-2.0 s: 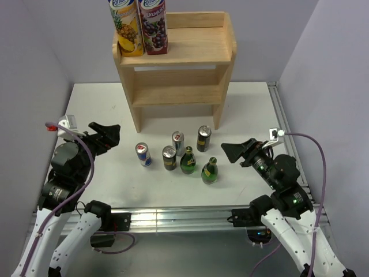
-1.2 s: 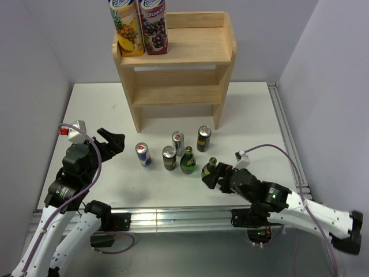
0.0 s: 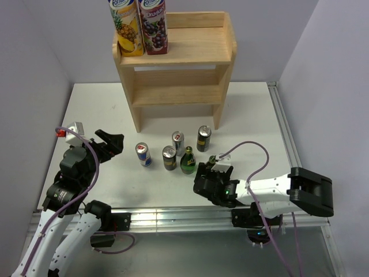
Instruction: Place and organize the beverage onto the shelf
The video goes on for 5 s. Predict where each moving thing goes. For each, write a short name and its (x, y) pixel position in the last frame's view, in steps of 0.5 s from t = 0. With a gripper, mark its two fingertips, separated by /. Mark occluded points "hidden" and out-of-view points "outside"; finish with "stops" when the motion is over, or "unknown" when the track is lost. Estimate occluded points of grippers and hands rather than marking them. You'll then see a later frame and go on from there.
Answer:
green glass bottle: (210, 171) (212, 170) (211, 169) (207, 168) (203, 162) (207, 122) (198, 93) (197, 85) (202, 90) (208, 51) (204, 27)
robot's right gripper: (199, 169)/(218, 171) (203, 166)/(221, 170) (205, 164)/(220, 167) (200, 169)/(216, 172) (193, 161)/(210, 162) (196, 124)/(214, 125) (191, 100)/(208, 101) (190, 91)/(207, 92) (193, 97)/(211, 98) (190, 51)/(212, 54) (192, 29)/(214, 31)

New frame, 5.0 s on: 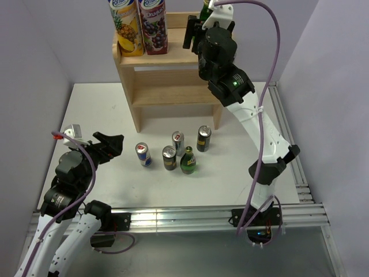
green glass bottle: (204, 27) (214, 28) (214, 28) (214, 31) stops
robot's right gripper: (192, 28)/(214, 31) (203, 32)/(224, 35) (205, 31)/(224, 34) (201, 31)/(223, 36) (199, 33)/(222, 38) (204, 41)/(228, 47) (209, 67)/(234, 73) (179, 152)/(201, 148) (179, 172)/(198, 170) (182, 159)/(200, 160) (179, 161)/(197, 161)

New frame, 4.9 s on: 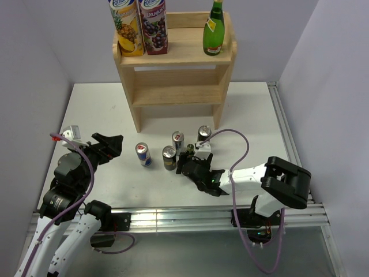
green glass bottle: (189, 160) (188, 159) (187, 158) (187, 163) (182, 110) (176, 57) (181, 39) (185, 36) (187, 34) stops
robot's right gripper: (179, 162)/(197, 162) (179, 158)/(197, 158) (180, 156)/(196, 156) (182, 163)/(199, 161) (170, 116)/(192, 114) (164, 45)/(188, 46) (173, 41)/(195, 41) (179, 37)/(201, 38) (179, 36)/(200, 38) (176, 34)/(199, 37) (176, 33)/(199, 36)

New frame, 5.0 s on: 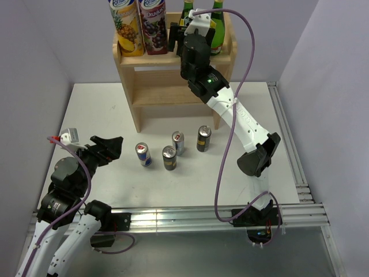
black and yellow can: (204, 138) (204, 138) (204, 138) (204, 138) (204, 138) (204, 137) (204, 134) (203, 128) (205, 87) (208, 81) (210, 81)
robot's right gripper: (176, 34)/(199, 37) (177, 47)/(200, 50) (182, 72)/(205, 74) (197, 133)/(216, 135) (195, 146)/(212, 148) (196, 137)/(212, 139) (196, 136)/(207, 137) (194, 131)/(207, 132) (194, 87)/(209, 89) (202, 85)/(215, 86) (205, 83)/(219, 86)

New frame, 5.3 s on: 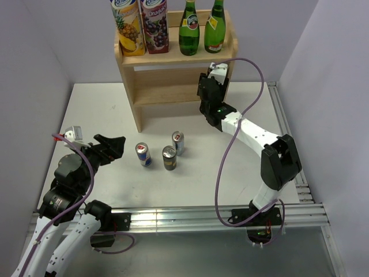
black and yellow can: (170, 158) (170, 158) (170, 158) (170, 158) (170, 158) (170, 157) (171, 156) (176, 156) (185, 130) (196, 87) (196, 84)
robot's right gripper: (206, 84)/(219, 86) (203, 82)/(221, 86) (202, 85)/(222, 90) (200, 103)/(221, 108) (177, 165)/(196, 160) (160, 172)/(178, 165) (162, 156)/(179, 153) (168, 159)/(181, 157) (174, 118)/(189, 118) (189, 86)/(204, 87) (192, 86)/(206, 87)

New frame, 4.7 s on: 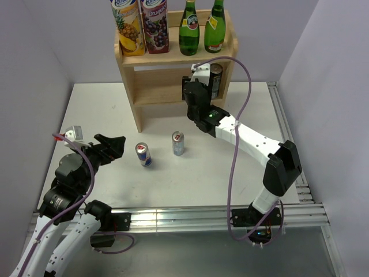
robot's left gripper: (106, 143)/(123, 137) (107, 143)/(124, 137) (107, 143)/(124, 137) (107, 143)/(124, 137) (107, 143)/(124, 137) (107, 143)/(124, 137) (106, 143)/(123, 137) (117, 146)/(134, 139) (131, 156)/(150, 152) (132, 158)/(151, 152) (137, 152)/(155, 146)
robot's right gripper: (190, 86)/(204, 87) (193, 85)/(206, 86) (191, 81)/(205, 82) (188, 78)/(207, 81) (188, 78)/(208, 81) (189, 82)/(208, 85) (190, 94)/(210, 97) (191, 122)/(212, 125) (201, 145)/(221, 148) (209, 152)/(227, 156) (210, 156)/(228, 160)

